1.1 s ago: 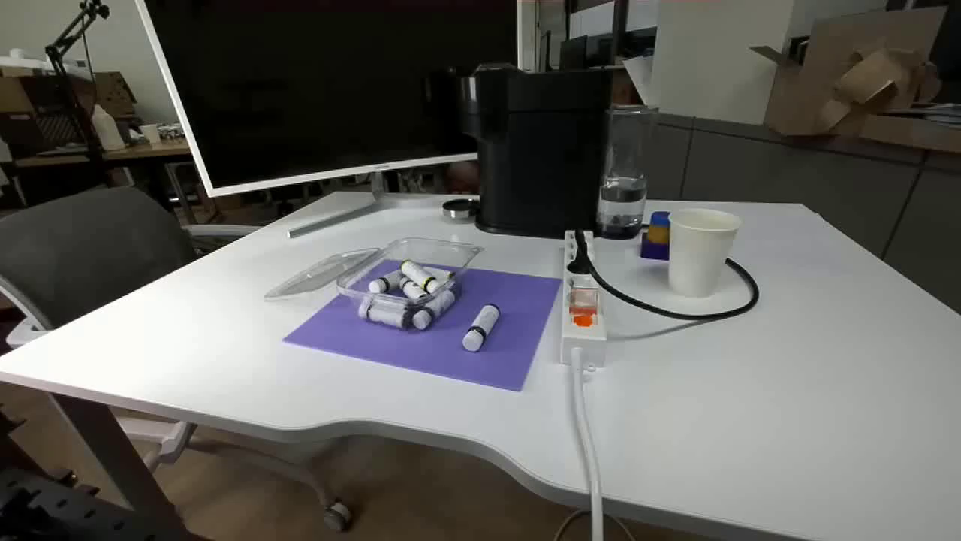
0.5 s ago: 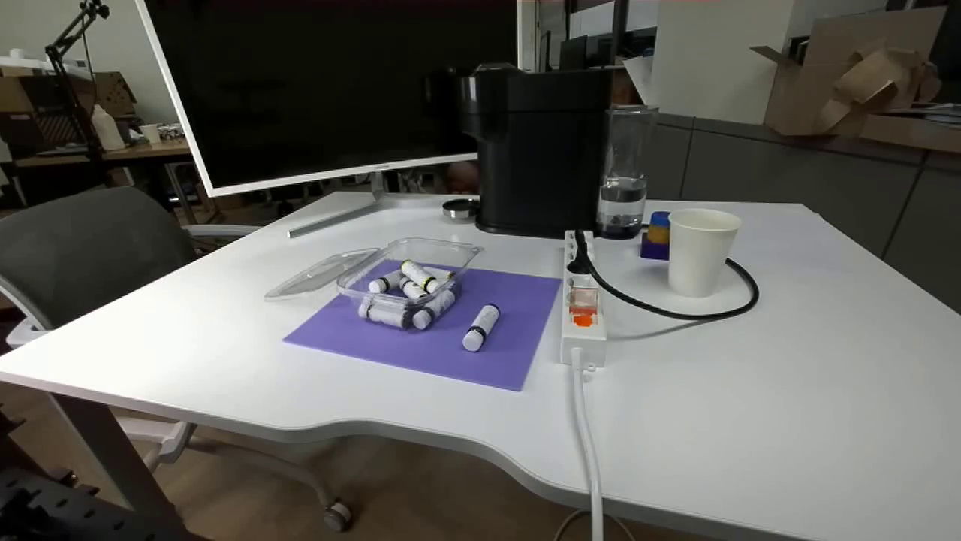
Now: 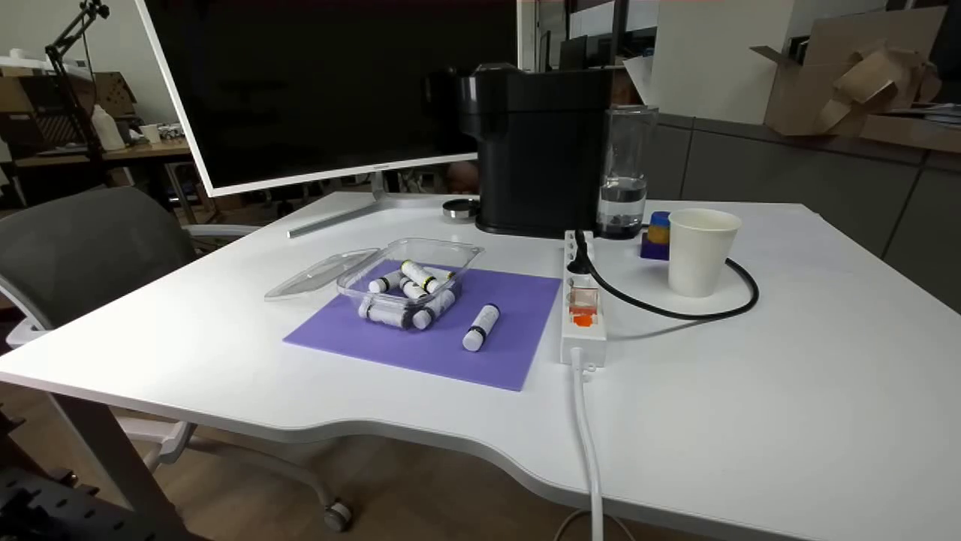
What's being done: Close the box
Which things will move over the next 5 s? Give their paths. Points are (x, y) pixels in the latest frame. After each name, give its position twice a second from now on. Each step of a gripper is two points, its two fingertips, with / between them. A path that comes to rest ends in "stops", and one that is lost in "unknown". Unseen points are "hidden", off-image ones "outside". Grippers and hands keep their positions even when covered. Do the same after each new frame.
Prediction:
black robot gripper: outside outside (261, 72)/(354, 38) (258, 125)/(353, 88) (274, 178)/(356, 136) (274, 211)/(348, 165) (300, 218)/(360, 165) (310, 262)/(363, 209) (307, 301)/(356, 252) (304, 314)/(348, 264) (304, 310)/(340, 260)

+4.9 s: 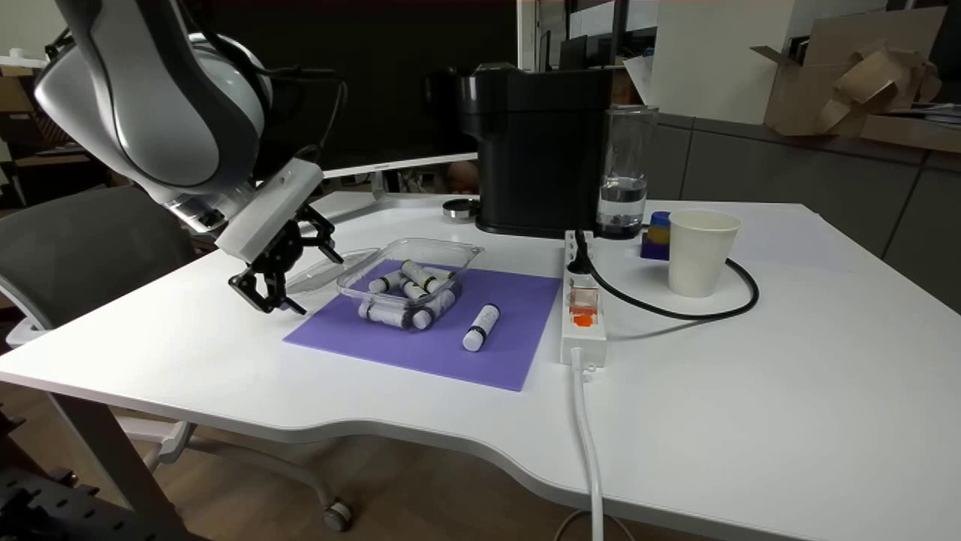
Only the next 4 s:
clear plastic box lid: (323, 272) (324, 269) (326, 260) (333, 235) (341, 220) (350, 209) (365, 206) (393, 230) (407, 254)
black robot gripper: (305, 313)/(342, 263) (301, 302)/(334, 252) (300, 284)/(329, 231) (305, 247)/(332, 194) (320, 217)/(352, 168) (341, 191)/(380, 148) (361, 175)/(410, 136) (388, 187)/(438, 155) (392, 209)/(446, 195)

